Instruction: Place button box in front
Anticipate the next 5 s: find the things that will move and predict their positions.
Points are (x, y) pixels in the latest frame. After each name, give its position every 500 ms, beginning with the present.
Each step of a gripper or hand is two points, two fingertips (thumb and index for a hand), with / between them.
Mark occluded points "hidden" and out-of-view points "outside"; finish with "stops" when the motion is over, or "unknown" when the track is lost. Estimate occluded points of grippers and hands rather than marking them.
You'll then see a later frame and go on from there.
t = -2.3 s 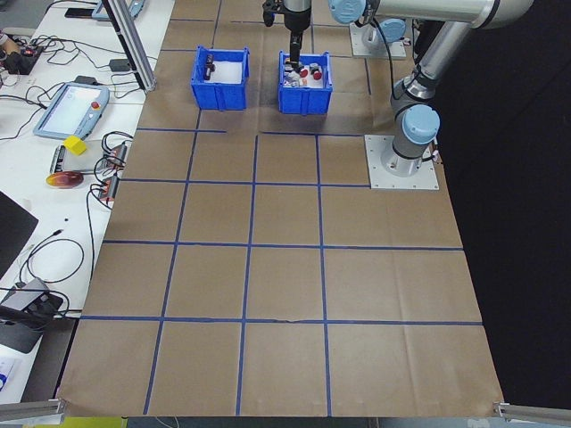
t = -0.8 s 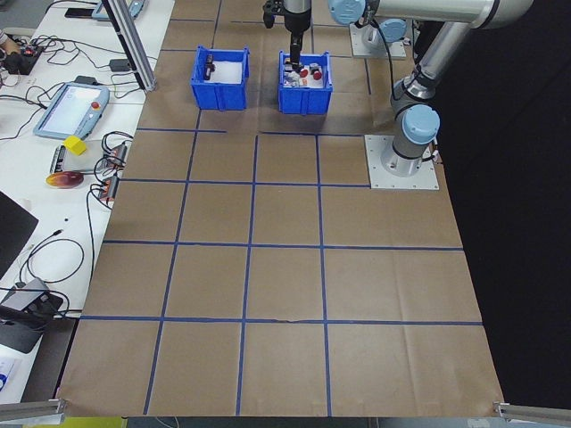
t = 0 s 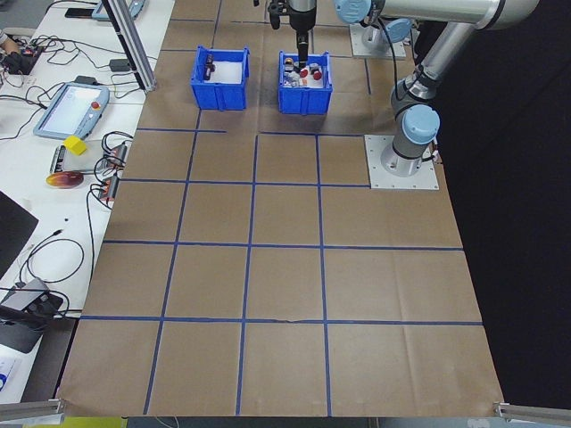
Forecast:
blue bin full of buttons: (304, 84) (304, 84) (304, 84) (304, 84) (304, 84) (304, 84) (304, 84) (307, 84) (304, 81) (290, 72) (264, 70)
nearly empty blue bin with white liner: (220, 79) (220, 79) (220, 79) (220, 79) (220, 79) (219, 77) (215, 71) (213, 50) (218, 27) (234, 10) (243, 5)
left gripper: (236, 0)/(256, 5) (223, 27)/(246, 33) (227, 46)/(251, 49) (229, 59)/(253, 61) (230, 70)/(253, 72) (232, 72)/(249, 74) (236, 65)/(242, 66) (235, 43)/(240, 44) (235, 26)/(239, 27) outside outside
right gripper: (302, 68)/(301, 49) (323, 70)/(302, 47) (339, 73)/(316, 59) (341, 75)/(320, 66) (338, 76)/(319, 70) (334, 77)/(320, 73) (330, 77)/(324, 75) (332, 77)/(327, 75) (329, 74)/(325, 72) (317, 66)/(312, 64) (291, 64)/(286, 62)

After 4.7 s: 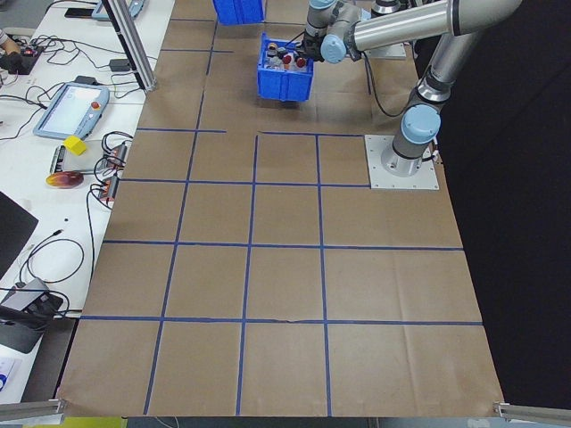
blue bin full of buttons: (285, 70) (253, 70) (228, 72) (221, 77) stops
nearly empty blue bin with white liner: (239, 4) (244, 6) (250, 7) (255, 7) (257, 7) (259, 7) (261, 8) (267, 11) (278, 18) (288, 30) (296, 44)
left gripper: outside outside outside outside outside outside outside outside (303, 12)/(308, 12) (308, 20)/(312, 20) (316, 36)/(321, 36)
right gripper: (312, 63)/(308, 62) (279, 64)/(275, 63) (254, 67)/(249, 65) (247, 71)/(242, 69) (245, 72)/(240, 70) (248, 71)/(239, 69) (256, 67)/(239, 62) (269, 58)/(246, 46) (278, 60)/(253, 34) (279, 60)/(264, 31) (275, 59)/(278, 38)
human hand: (13, 53)/(20, 51) (13, 53)/(20, 51) (13, 53)/(20, 51) (13, 53)/(20, 51) (13, 53)/(20, 51) (13, 53)/(20, 51) (13, 53)/(20, 51) (11, 52)/(18, 49) (6, 46)/(11, 41) outside outside

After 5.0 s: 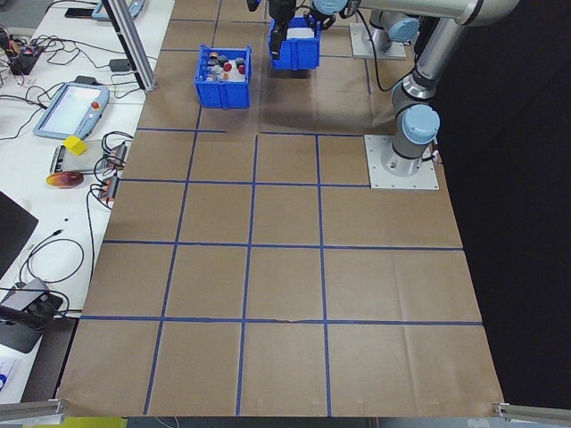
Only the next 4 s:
nearly empty blue bin with white liner: (295, 43) (298, 55) (300, 68) (301, 73) stops
left gripper: (316, 35)/(320, 35) (317, 47)/(324, 47) (319, 59)/(327, 60) (314, 60)/(330, 63) outside outside outside outside outside
right gripper: (275, 59)/(277, 37) (278, 64)/(280, 43) (280, 69)/(282, 49) (282, 73)/(283, 54) (283, 75)/(284, 55) stops

